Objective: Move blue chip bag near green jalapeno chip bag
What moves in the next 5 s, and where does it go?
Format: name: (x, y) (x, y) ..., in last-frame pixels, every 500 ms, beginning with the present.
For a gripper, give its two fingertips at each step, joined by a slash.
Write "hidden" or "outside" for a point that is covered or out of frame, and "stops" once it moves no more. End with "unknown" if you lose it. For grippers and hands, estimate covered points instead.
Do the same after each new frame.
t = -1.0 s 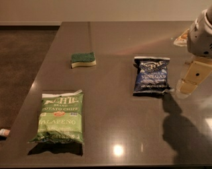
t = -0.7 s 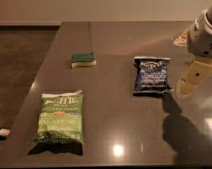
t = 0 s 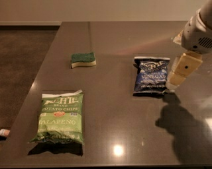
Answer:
blue chip bag: (152, 76) (152, 76) (152, 76) (152, 76) (152, 75) (151, 74) (146, 72) (141, 71) (132, 80) (121, 91) (108, 94)
robot gripper: (169, 88)/(174, 41) (159, 86)/(173, 47) (152, 88)/(171, 55) (149, 89)/(168, 60) (147, 87)/(162, 65) (145, 84)/(156, 68) (142, 82)/(151, 68) (140, 79)/(145, 68) (133, 87)/(136, 76) (125, 98)/(125, 85) (115, 101)/(113, 88)

